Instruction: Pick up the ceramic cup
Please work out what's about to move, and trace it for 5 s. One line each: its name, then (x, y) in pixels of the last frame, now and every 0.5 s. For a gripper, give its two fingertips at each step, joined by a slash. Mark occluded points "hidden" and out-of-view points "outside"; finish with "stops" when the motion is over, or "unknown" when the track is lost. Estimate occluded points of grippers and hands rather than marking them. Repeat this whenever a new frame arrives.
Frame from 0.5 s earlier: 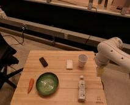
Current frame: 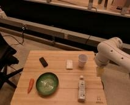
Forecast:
robot's right gripper: (98, 76)/(94, 61) (98, 76)/(94, 61) (98, 76)/(94, 61) (96, 75)/(92, 60) (94, 73)/(90, 59) (91, 70)/(88, 57) (89, 69)/(86, 56) (88, 69)/(85, 56) (87, 70)/(84, 57) (86, 70)/(83, 58) (86, 70)/(82, 58)

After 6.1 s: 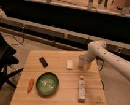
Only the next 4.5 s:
pale lavender cup: (82, 60) (82, 60) (82, 61) (81, 62) (81, 61) (80, 60) (80, 59) (80, 58) (79, 57) (79, 56)
robot's right gripper: (86, 70)/(81, 59) (86, 70)/(81, 59) (84, 67)/(82, 62) (83, 65)/(82, 63) (83, 64)/(82, 63) (82, 63)/(82, 62) (82, 62)/(82, 61) (82, 61)/(82, 60) (82, 60)/(82, 59) (82, 59)/(82, 58)

